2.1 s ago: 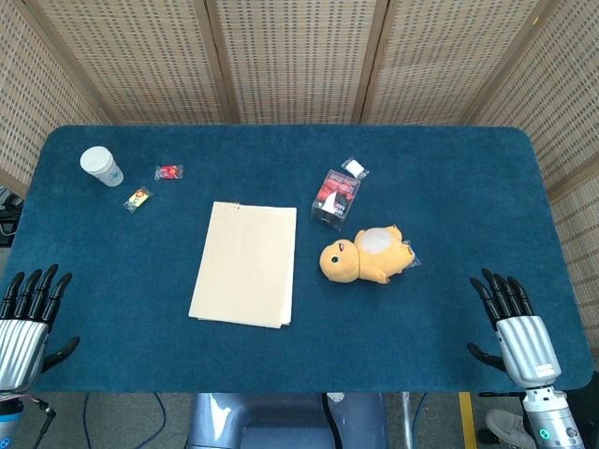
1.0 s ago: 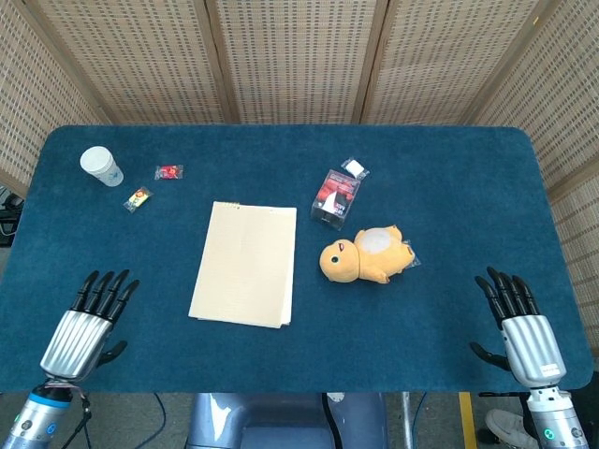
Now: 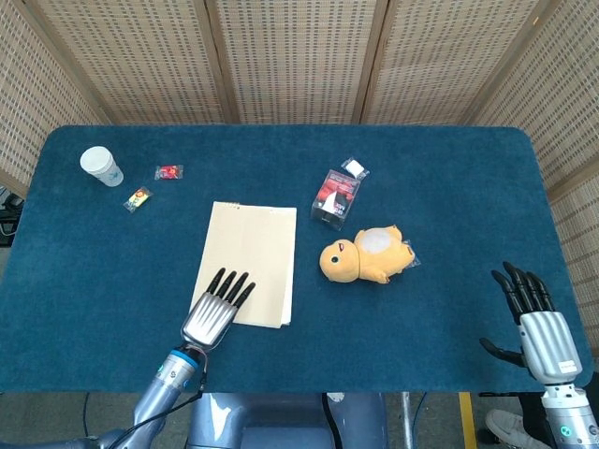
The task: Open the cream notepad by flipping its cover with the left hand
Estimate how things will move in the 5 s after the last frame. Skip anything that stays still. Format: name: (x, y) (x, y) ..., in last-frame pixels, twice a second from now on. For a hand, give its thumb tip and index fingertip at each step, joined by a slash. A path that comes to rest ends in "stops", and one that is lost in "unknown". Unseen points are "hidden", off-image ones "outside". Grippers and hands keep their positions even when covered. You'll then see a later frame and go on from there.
cream notepad: (245, 264) (245, 264) (245, 263) (246, 261) (247, 259) (249, 253) (249, 252) (247, 251) (248, 249) (246, 249) (242, 255)
left robot hand: (231, 316)/(255, 283) (240, 316)/(262, 286) (244, 313)/(265, 287) (248, 309)/(269, 285) (250, 305)/(270, 282) (252, 297)/(272, 275) (250, 287)/(267, 267) (244, 275)/(258, 256) (240, 268)/(248, 260) (236, 264)/(242, 259) (227, 272)/(234, 267)

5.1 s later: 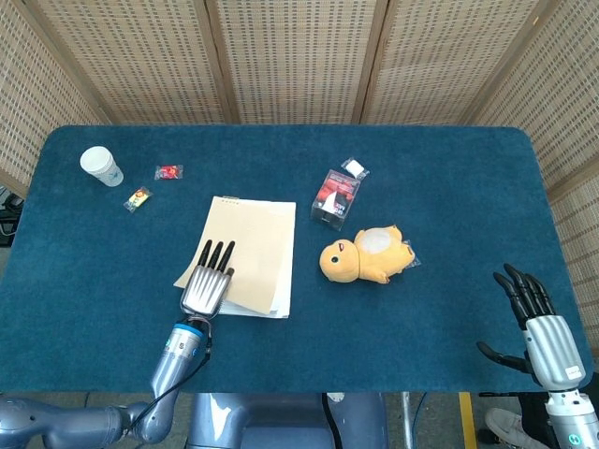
cream notepad: (241, 256) (236, 269) (228, 290) (219, 307) (212, 326) (206, 335) (208, 321) (212, 310) (219, 295) (226, 278) (230, 271)
left robot hand: (226, 274)/(232, 269) (219, 290)/(226, 285) (209, 311)/(215, 306) (199, 330)/(206, 325) (190, 348)/(197, 344) (183, 351)/(189, 346) (187, 293)/(193, 288) (204, 237)/(210, 231) (227, 206)/(234, 199) (244, 181)/(251, 173) (248, 179)/(256, 165)
right robot hand: (477, 343)/(494, 273) (478, 343)/(495, 273) (480, 343)/(498, 274) (480, 344)/(498, 274) (479, 344)/(497, 275) (479, 345)/(497, 276) (480, 344)/(498, 275) (481, 340)/(499, 271) (486, 333)/(504, 266) (489, 329)/(508, 261) (489, 328)/(510, 260)

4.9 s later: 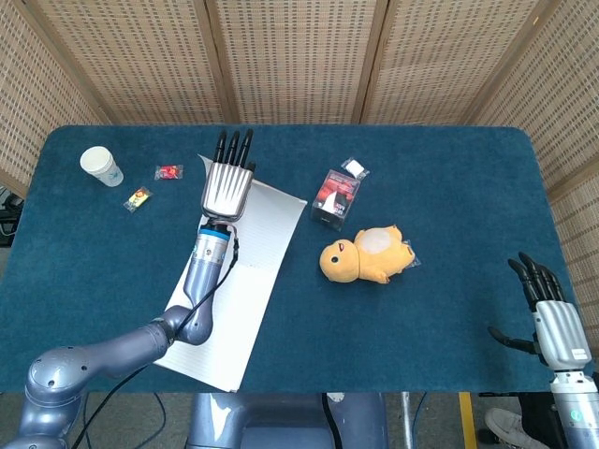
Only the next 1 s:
left robot hand: (248, 172)/(254, 164) (242, 204)/(256, 162) (199, 247)/(212, 186)

